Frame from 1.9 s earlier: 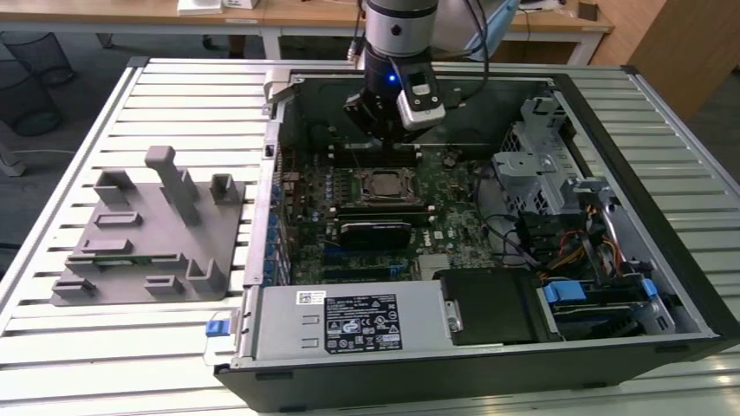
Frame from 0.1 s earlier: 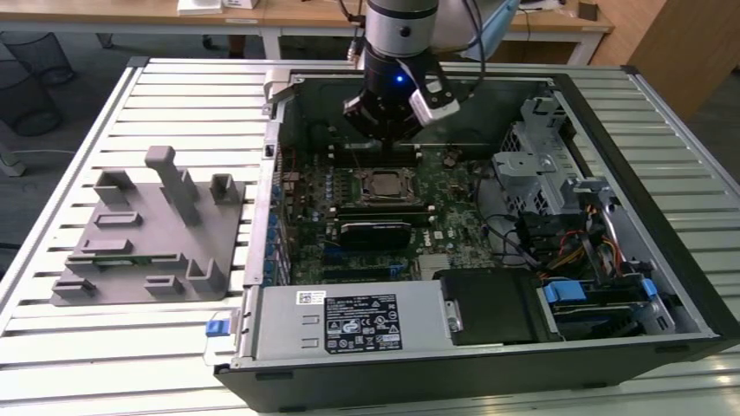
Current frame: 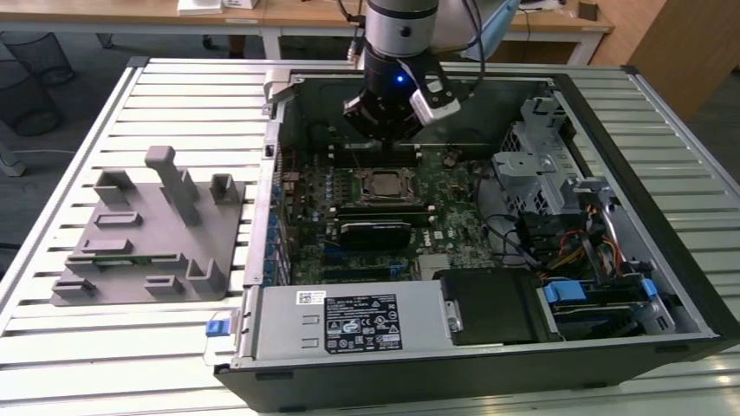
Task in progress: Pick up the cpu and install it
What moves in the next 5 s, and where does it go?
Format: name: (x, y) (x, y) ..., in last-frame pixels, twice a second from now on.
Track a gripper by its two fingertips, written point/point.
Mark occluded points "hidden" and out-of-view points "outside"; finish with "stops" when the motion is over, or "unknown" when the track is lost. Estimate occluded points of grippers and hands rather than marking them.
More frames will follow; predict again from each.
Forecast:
gripper: (384, 161)/(384, 161) (377, 162)/(376, 162) (367, 162)/(367, 162) (359, 162)/(359, 162) (358, 162)/(357, 162) (357, 162)/(356, 162) (352, 162)/(351, 162) (347, 162)/(346, 162) (343, 160)/(343, 160) (341, 156)/(341, 156) (340, 153)/(340, 153)

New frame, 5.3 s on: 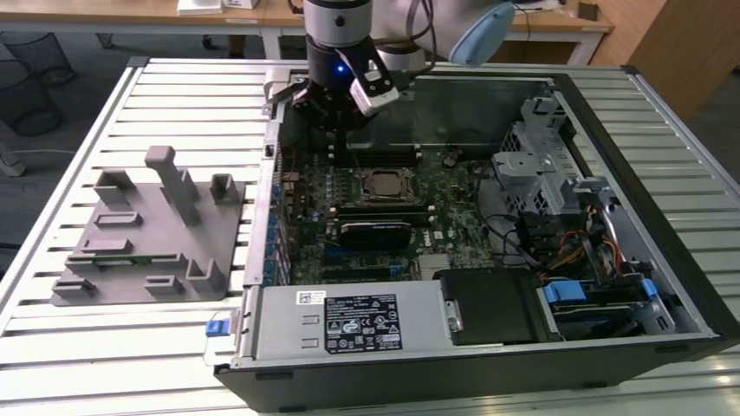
thin metal CPU socket lever: (354, 158) (354, 158) (356, 158) (361, 157) (364, 157) (366, 158) stops
gripper: (340, 153)/(340, 153) (341, 152)/(341, 152) (346, 152)/(346, 152) (354, 152)/(354, 152) (363, 152)/(362, 152) (365, 152)/(364, 152) (365, 152)/(365, 152) (365, 152)/(365, 152) (365, 150)/(365, 150) (367, 151)/(367, 151) (374, 151)/(374, 151)

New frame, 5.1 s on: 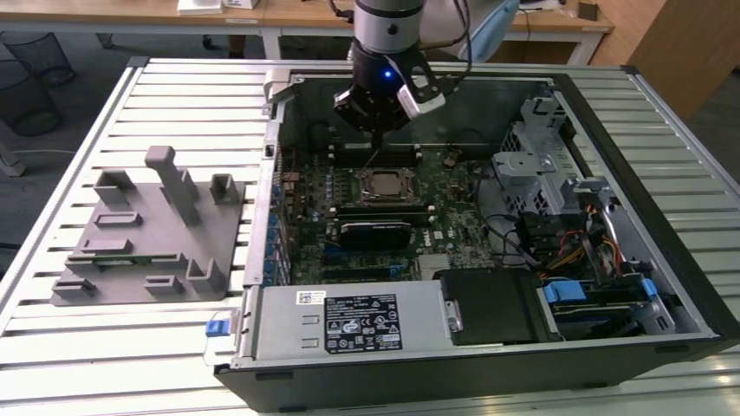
gripper: (375, 152)/(375, 152) (381, 153)/(380, 153) (382, 155)/(382, 155) (384, 159)/(384, 159) (386, 162)/(385, 162) stops

